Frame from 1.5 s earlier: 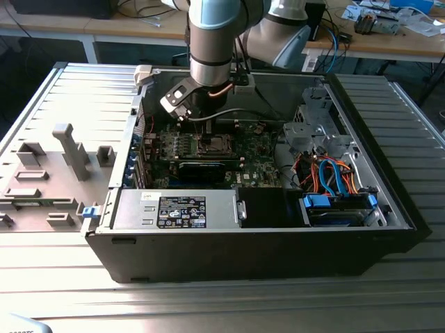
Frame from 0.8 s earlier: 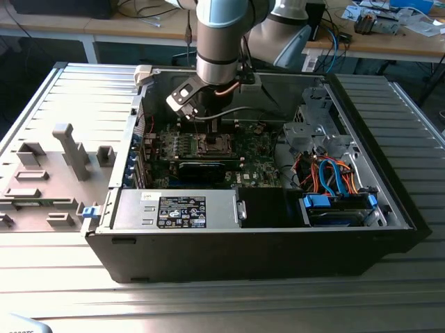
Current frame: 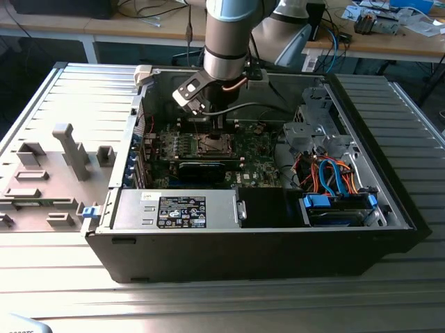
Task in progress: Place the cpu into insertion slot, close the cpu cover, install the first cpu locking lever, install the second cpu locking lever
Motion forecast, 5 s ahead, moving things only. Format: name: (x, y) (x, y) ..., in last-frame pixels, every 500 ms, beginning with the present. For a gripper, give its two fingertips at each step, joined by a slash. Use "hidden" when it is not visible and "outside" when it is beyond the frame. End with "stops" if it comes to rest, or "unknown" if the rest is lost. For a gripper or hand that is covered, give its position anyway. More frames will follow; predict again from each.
gripper: (215, 142)/(215, 141) (216, 135)/(216, 135) (216, 131)/(216, 131) stops

